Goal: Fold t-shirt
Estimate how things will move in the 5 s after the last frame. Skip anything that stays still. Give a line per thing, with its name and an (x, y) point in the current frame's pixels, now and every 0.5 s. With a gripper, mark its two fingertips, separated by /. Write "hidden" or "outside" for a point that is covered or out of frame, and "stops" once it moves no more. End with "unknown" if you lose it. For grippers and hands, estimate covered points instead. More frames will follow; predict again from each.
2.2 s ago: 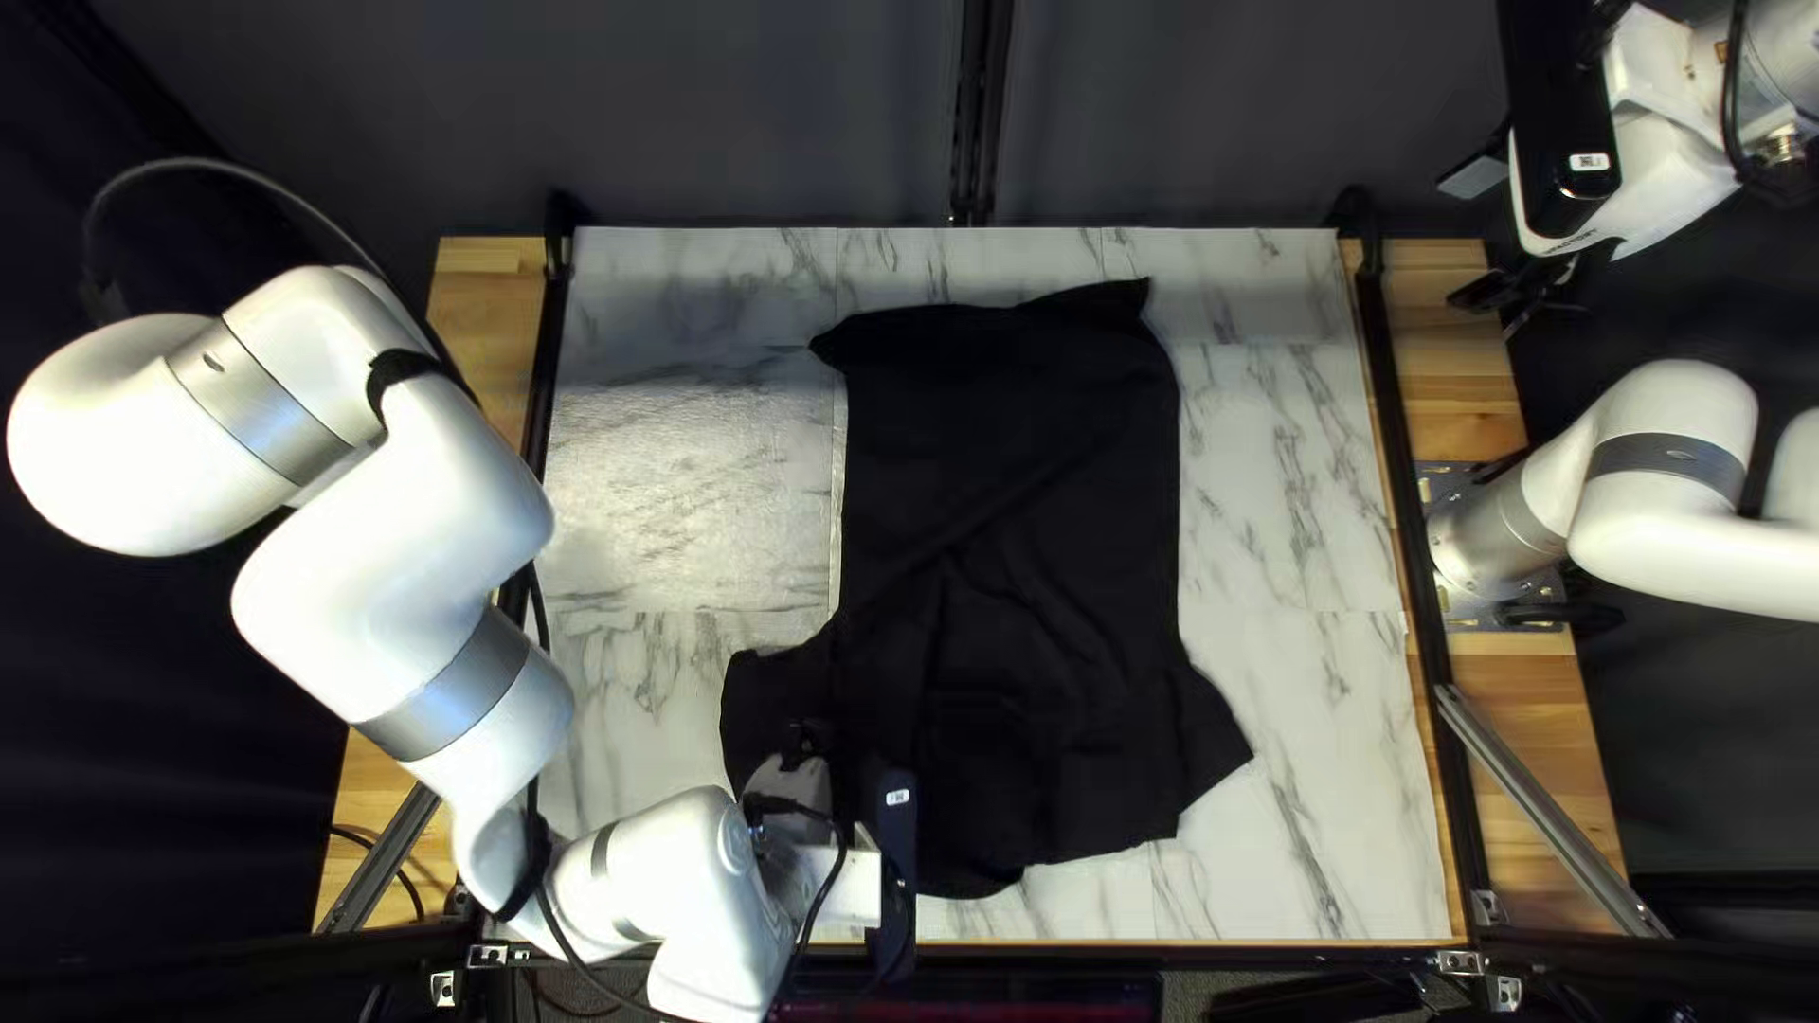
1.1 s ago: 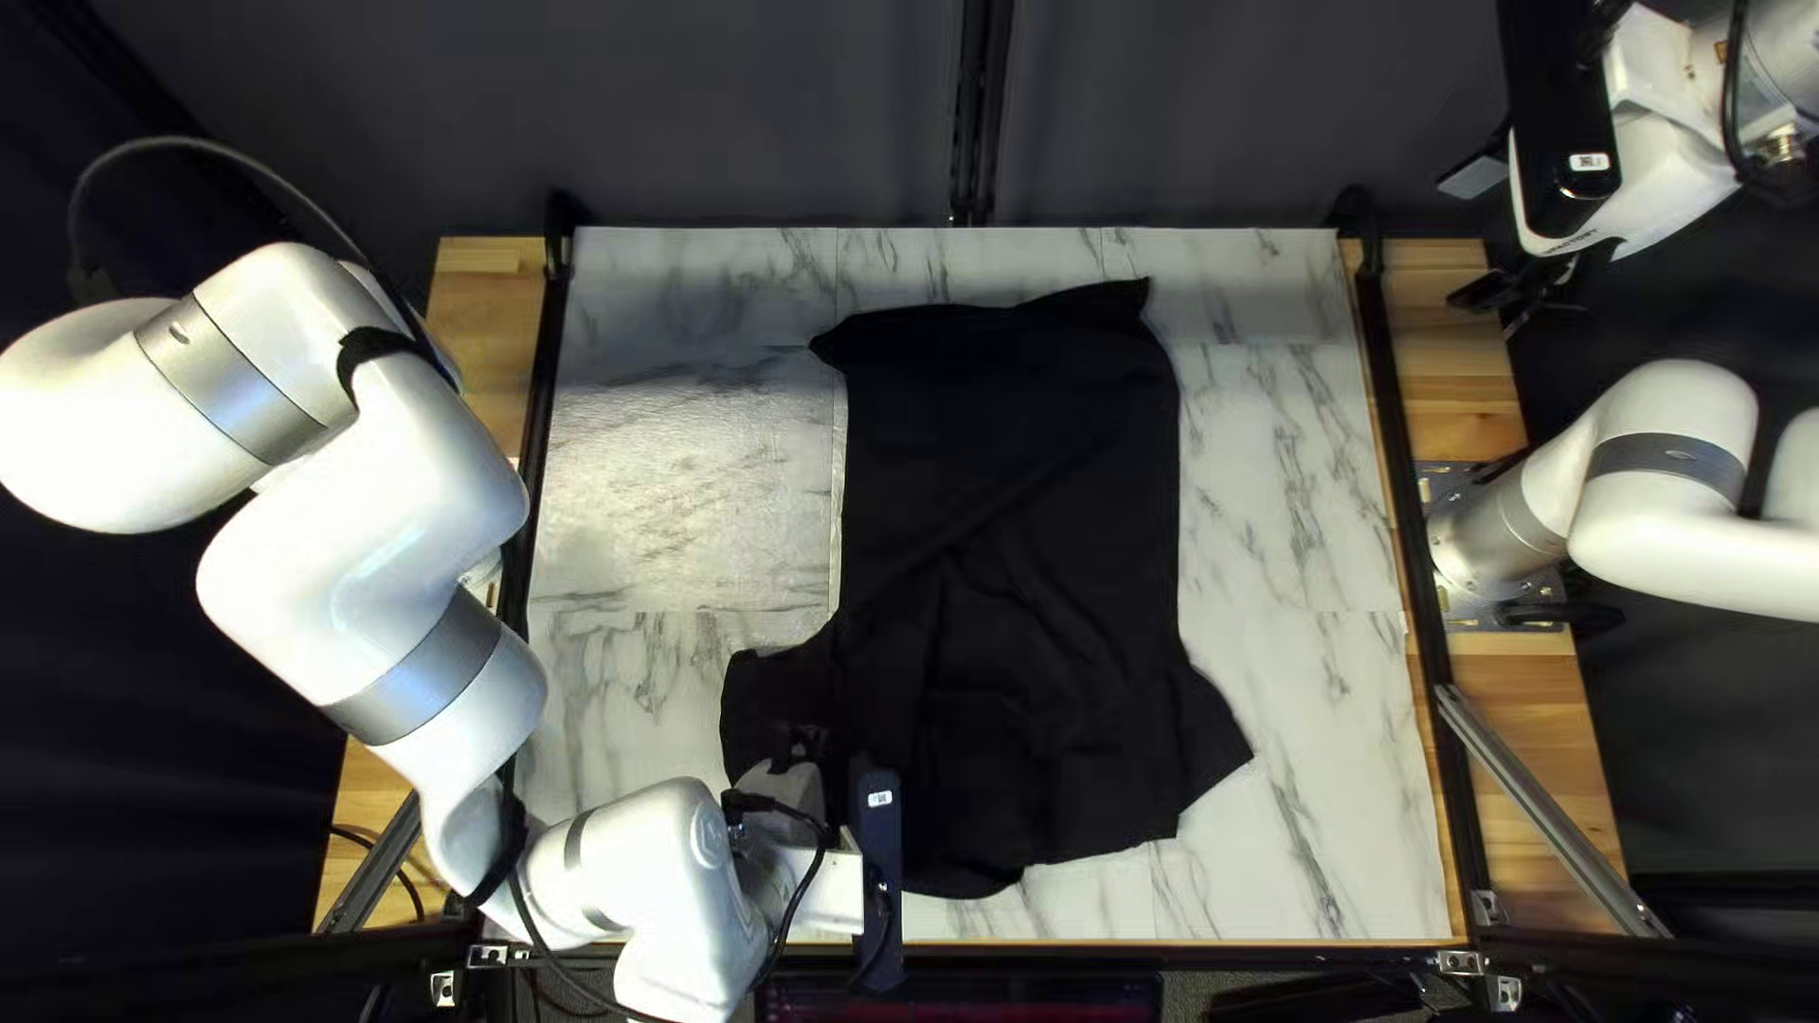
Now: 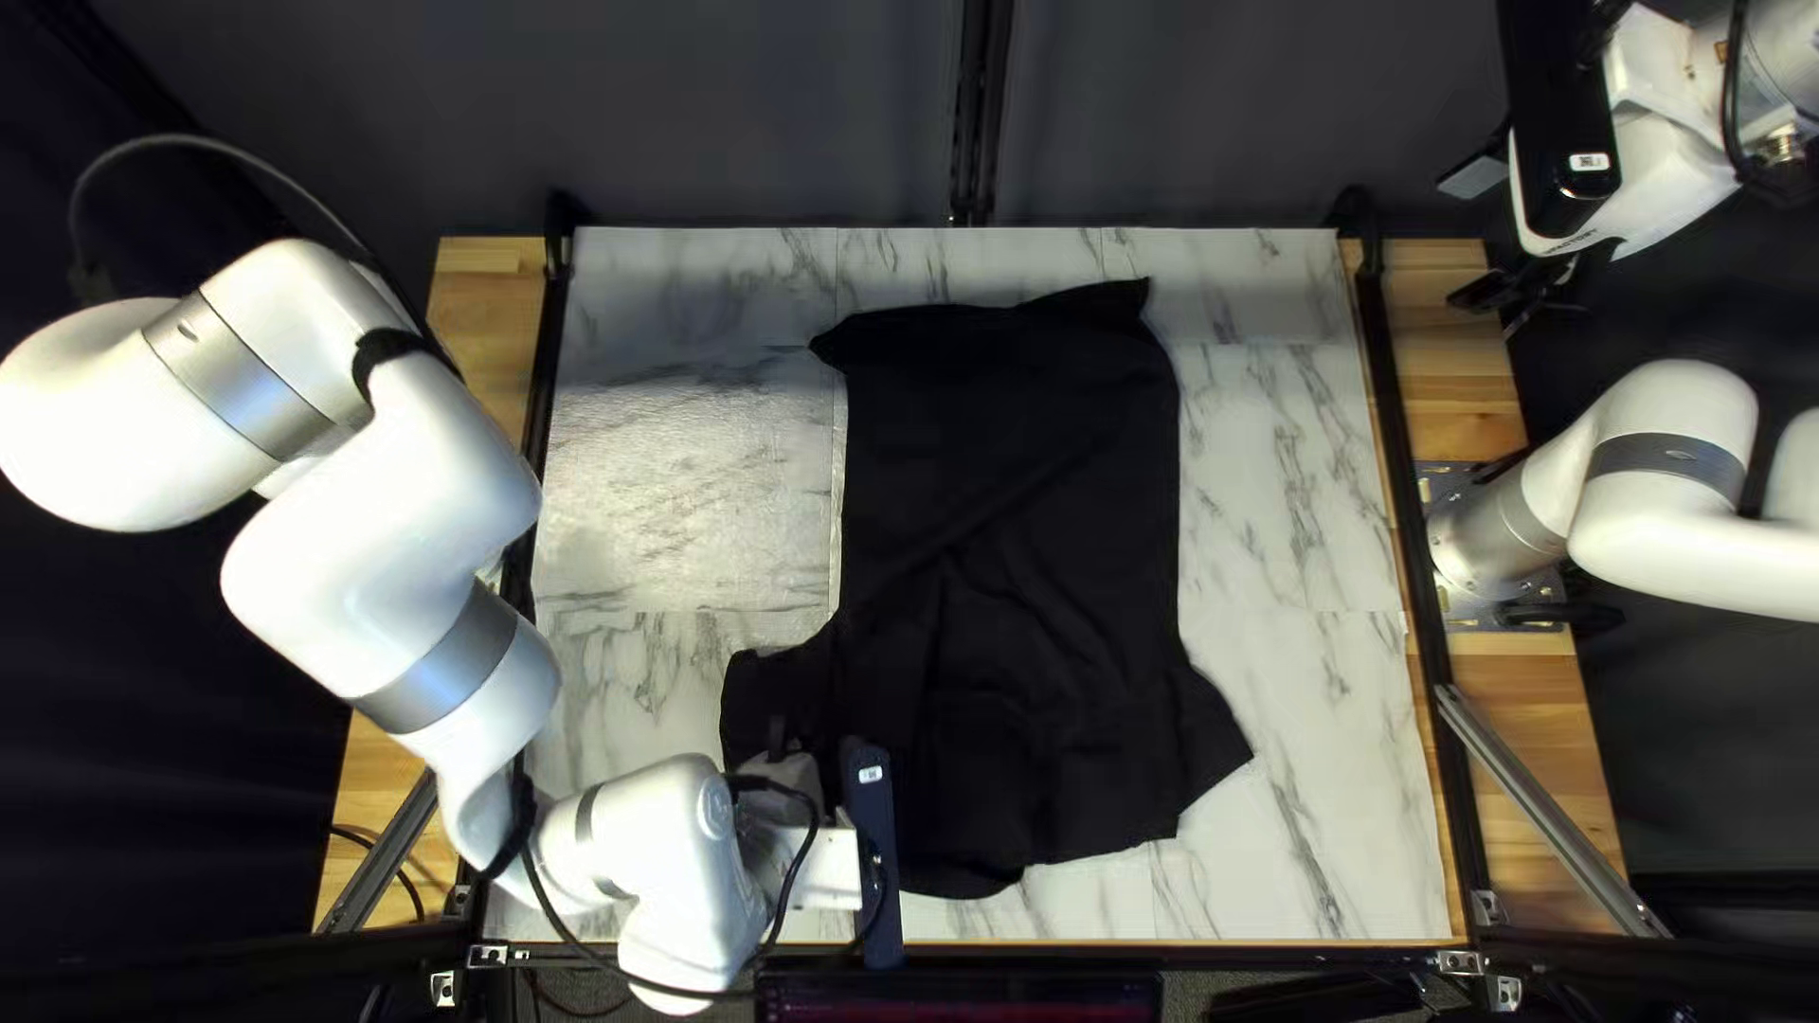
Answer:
left gripper: (793, 739)/(793, 773) (774, 703)/(771, 821) (786, 737)/(785, 819) (790, 750)/(790, 793) (777, 713)/(777, 797) (781, 708)/(781, 827) (776, 735)/(778, 826) (758, 750)/(761, 804) (740, 758)/(743, 778) (706, 741)/(709, 758) (671, 721)/(674, 738)

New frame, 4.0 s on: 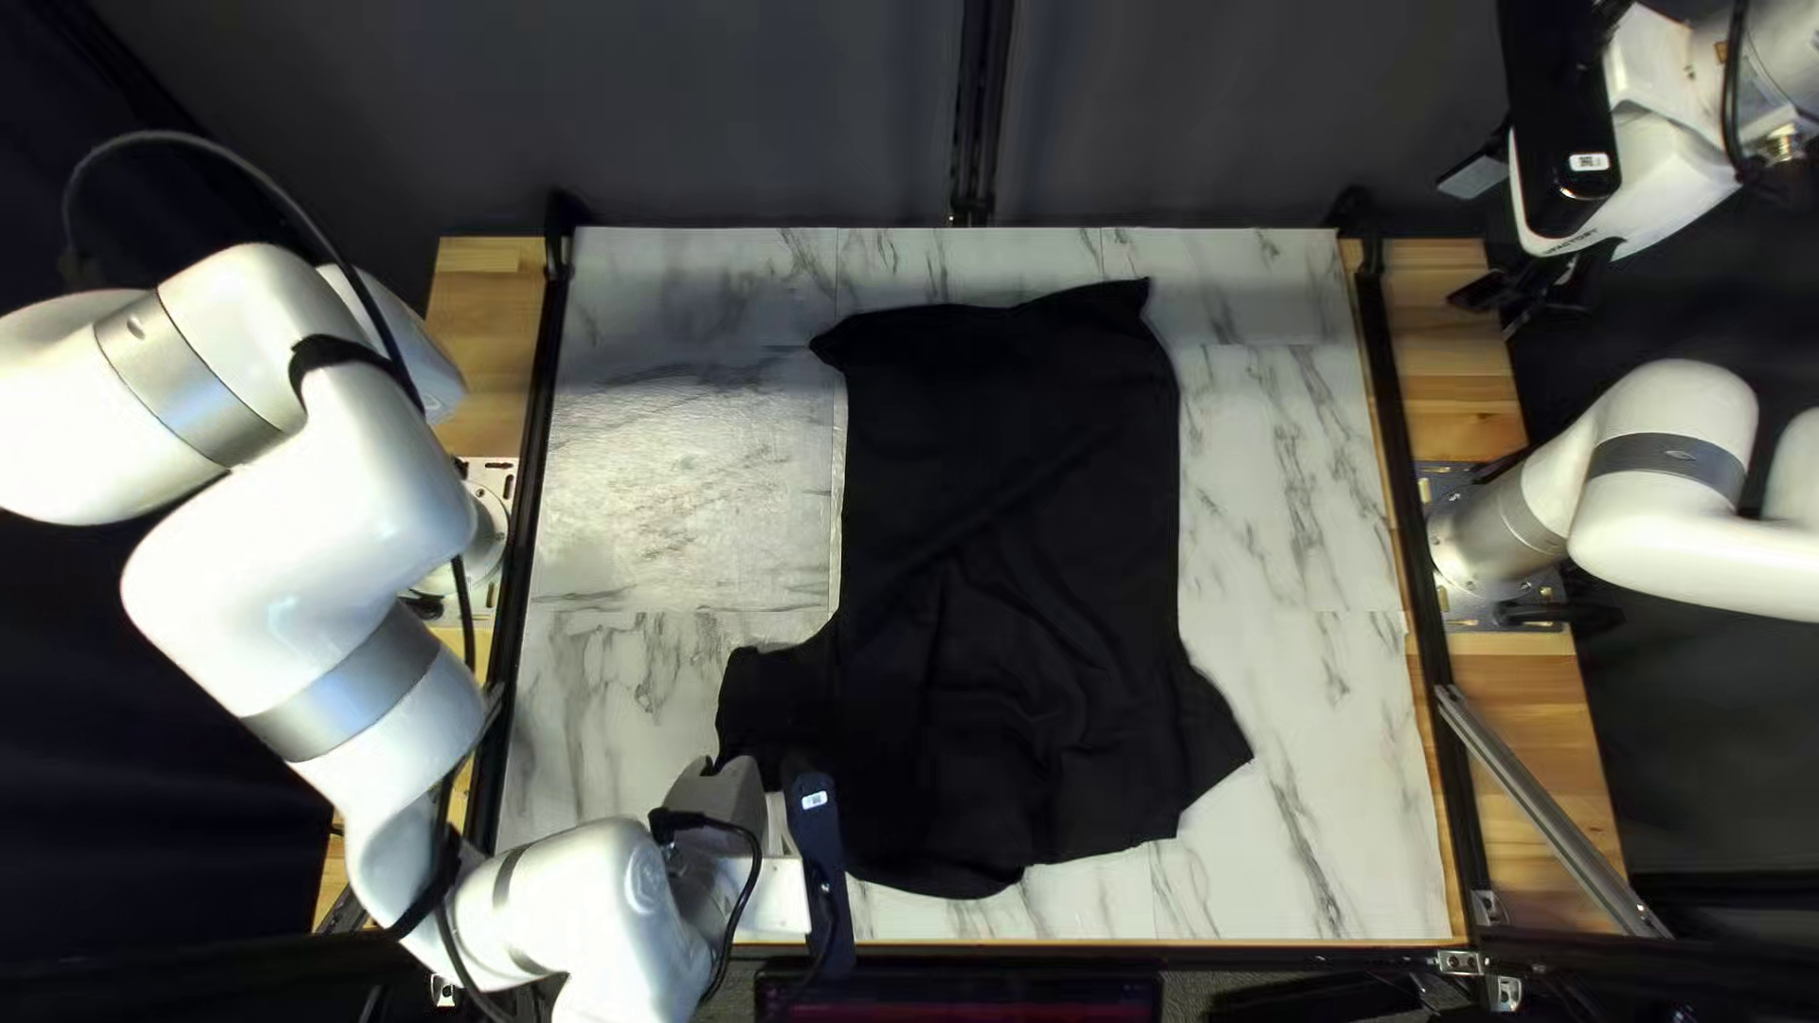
black t-shirt: (995, 600) (986, 601) (978, 601) (970, 602) (967, 601) (965, 600) (960, 597) stops
left gripper: (739, 759)/(742, 776) (703, 739)/(706, 756) (668, 719)/(671, 736) (632, 700)/(635, 717) (625, 648)/(631, 719) (619, 596)/(628, 722) (608, 542)/(619, 719) (627, 576)/(638, 746) (695, 518)/(691, 684) (817, 358)/(784, 518) (841, 318)/(801, 472)

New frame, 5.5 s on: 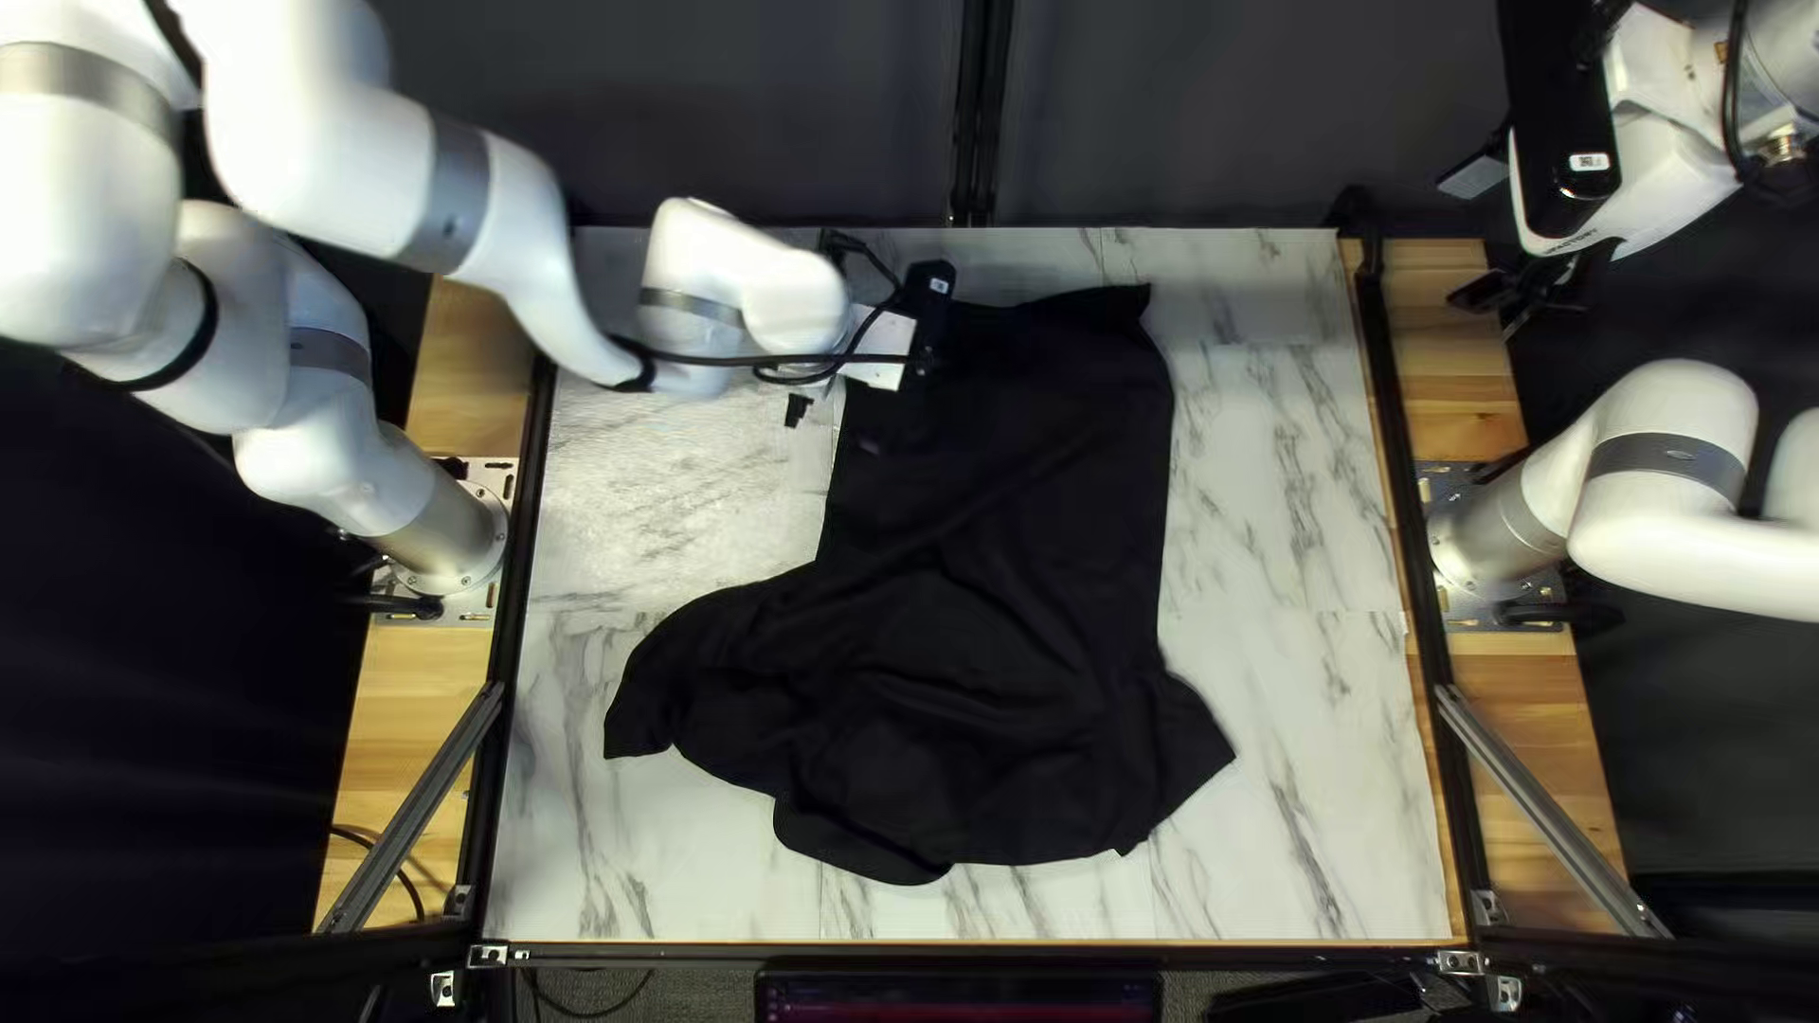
left gripper: (830, 287)/(793, 423) (842, 288)/(810, 406) (847, 299)/(820, 402) (853, 311)/(830, 397) (847, 336)/(835, 379) (841, 334)/(830, 383) (843, 316)/(825, 399) (841, 346)/(834, 370) (816, 339)/(814, 353) (803, 307)/(801, 321) (787, 286)/(784, 300)

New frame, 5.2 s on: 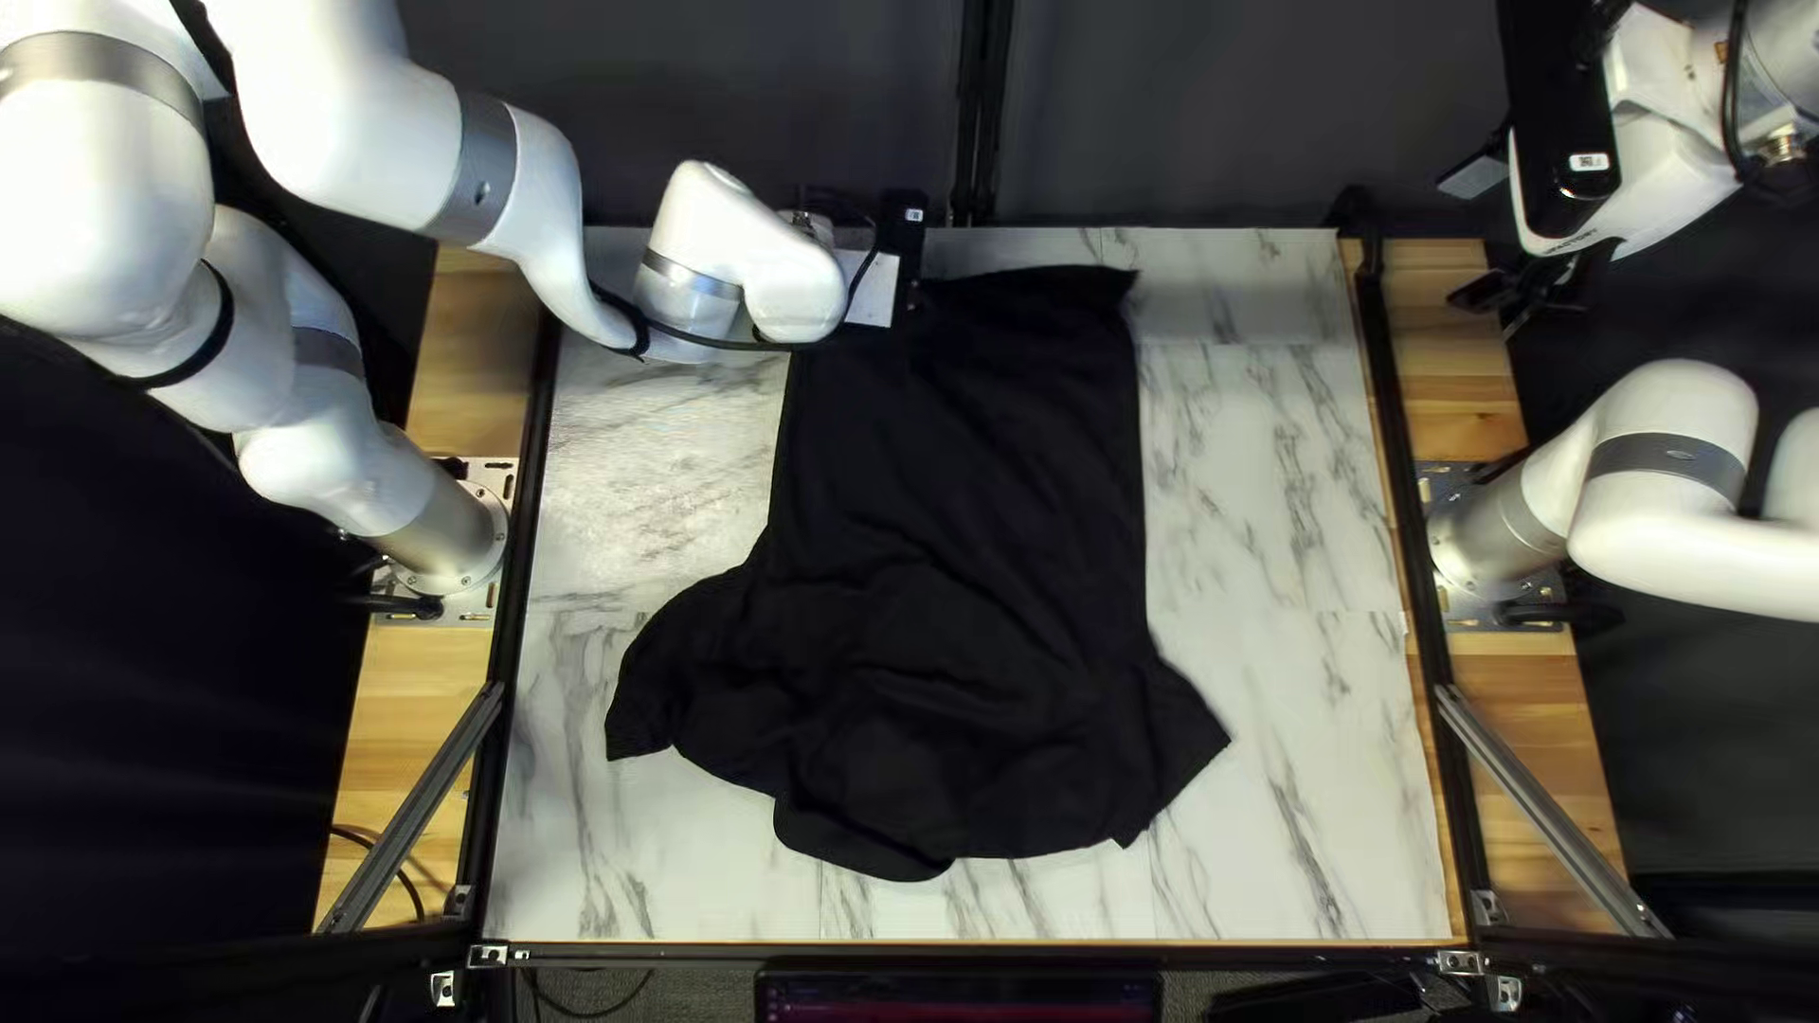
left gripper: (782, 281)/(779, 296) (768, 273)/(765, 287) (785, 242)/(765, 330) (792, 390)/(757, 493) (800, 539)/(750, 657) (795, 665)/(735, 790) (787, 732)/(729, 849) (809, 751)/(760, 847) (808, 761)/(778, 818) (806, 769)/(791, 797) (805, 774)/(795, 791)

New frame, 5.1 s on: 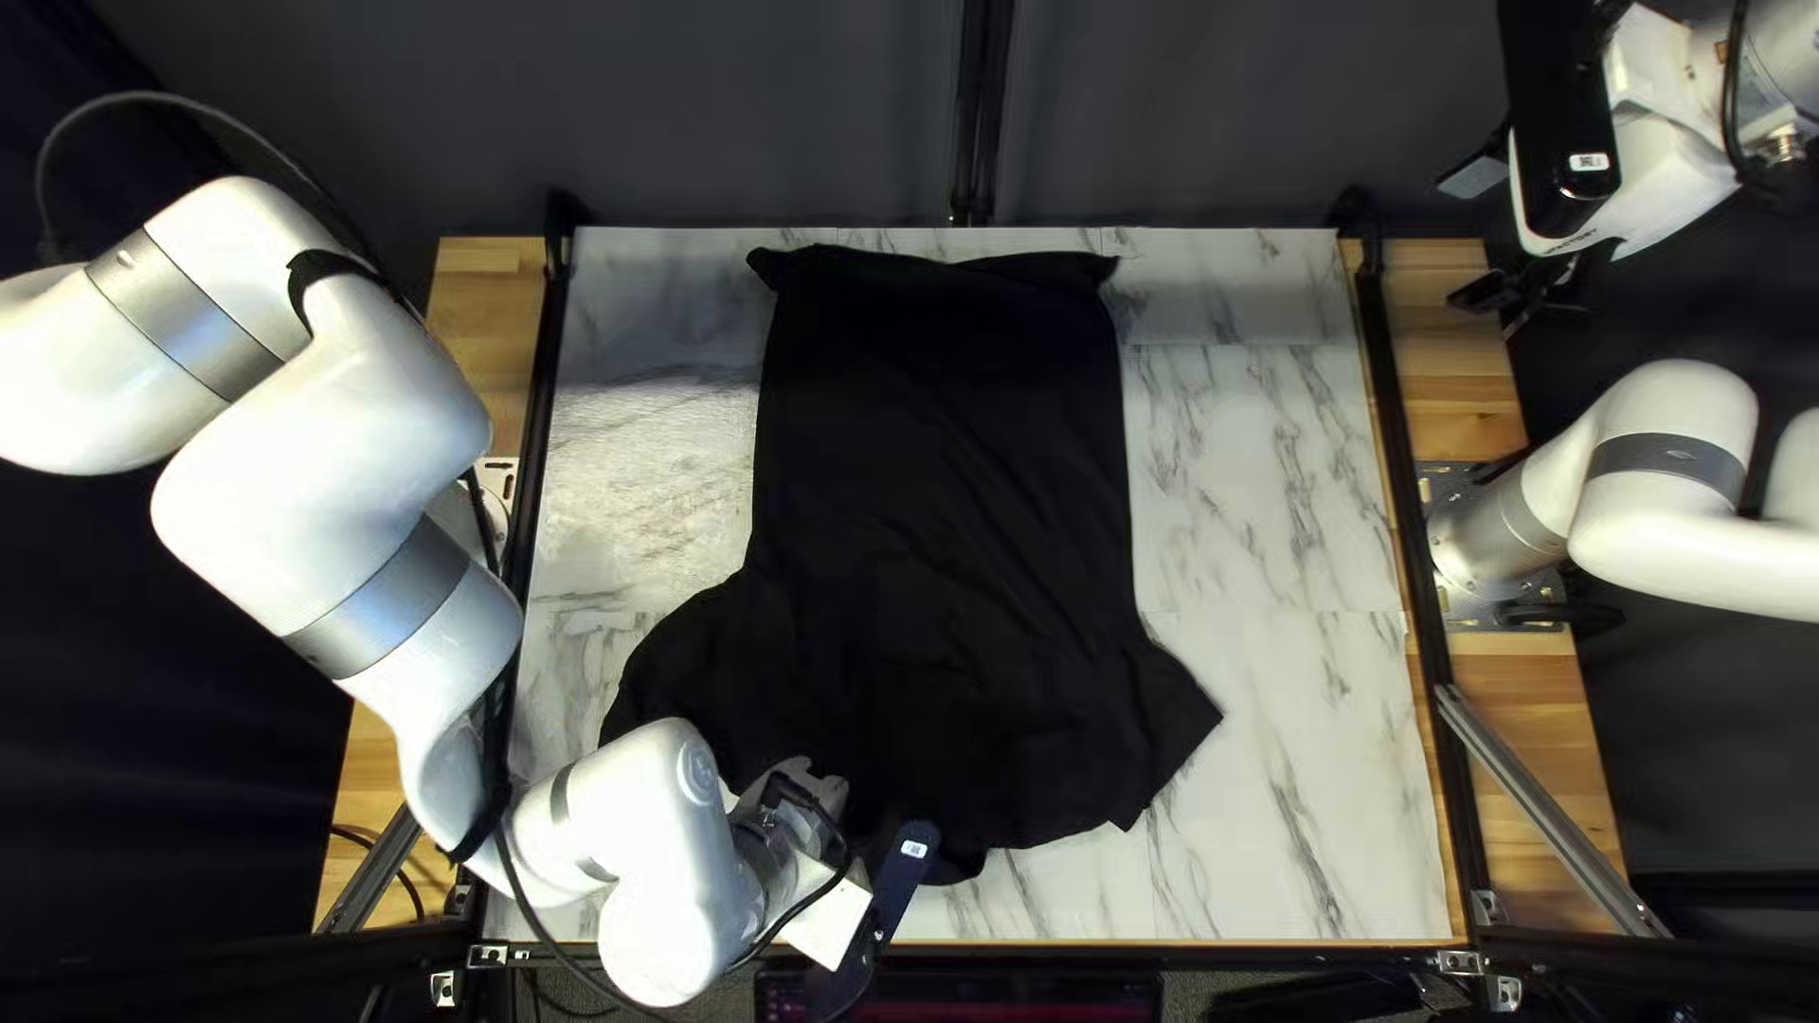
left gripper: (804, 776)/(796, 790) (831, 765)/(823, 779) (853, 767)/(844, 781) (861, 784)/(852, 798) (866, 767)/(832, 825) (821, 650)/(759, 779) (789, 397)/(740, 533) (724, 189)/(684, 301) (584, 123)/(555, 216) (560, 125)/(532, 216) (560, 125)/(532, 216)

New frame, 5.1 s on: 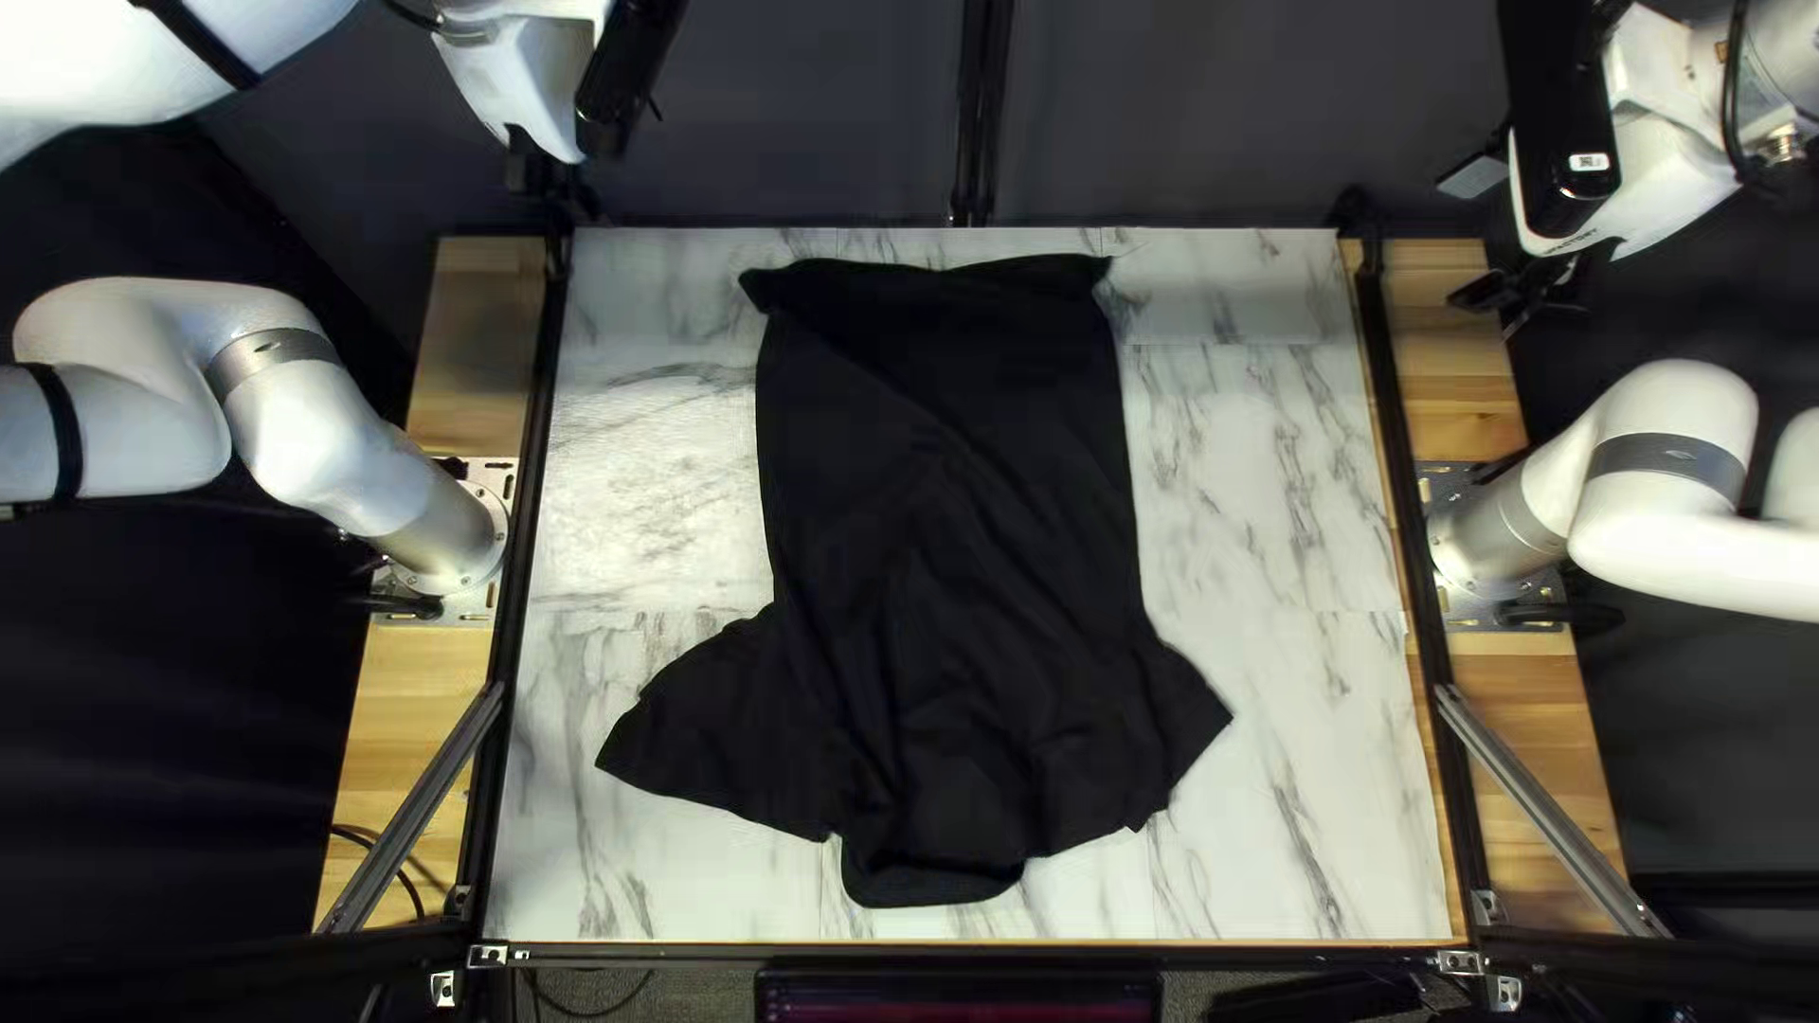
right gripper: (1447, 188)/(1455, 298) (1342, 363)/(1350, 519) (1269, 507)/(1276, 693) (1203, 633)/(1218, 811) (1131, 725)/(1163, 867) (1097, 762)/(1119, 814) (1098, 769)/(1106, 786) (1142, 753)/(1150, 770) (1123, 745)/(1131, 762) (1156, 745)/(1165, 762) (1185, 749)/(1193, 766)

